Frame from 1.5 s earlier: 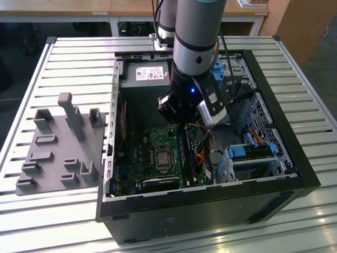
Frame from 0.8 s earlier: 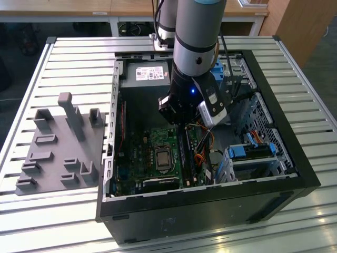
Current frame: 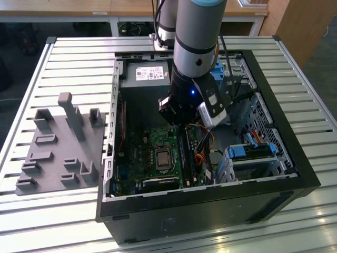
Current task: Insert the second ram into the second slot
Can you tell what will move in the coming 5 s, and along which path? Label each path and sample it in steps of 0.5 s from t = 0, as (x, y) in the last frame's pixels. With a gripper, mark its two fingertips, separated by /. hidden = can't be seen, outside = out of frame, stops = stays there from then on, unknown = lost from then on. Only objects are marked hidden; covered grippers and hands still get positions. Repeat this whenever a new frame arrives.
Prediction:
black RAM stick: (182, 145) (183, 147) (183, 148) (184, 150) (185, 152) (185, 154) (184, 155) stops
gripper: (178, 146)/(176, 146) (178, 147)/(176, 147) (178, 148)/(177, 148) (179, 150)/(177, 150) (180, 152)/(178, 152) (181, 154)/(179, 154) (181, 156)/(179, 156) stops

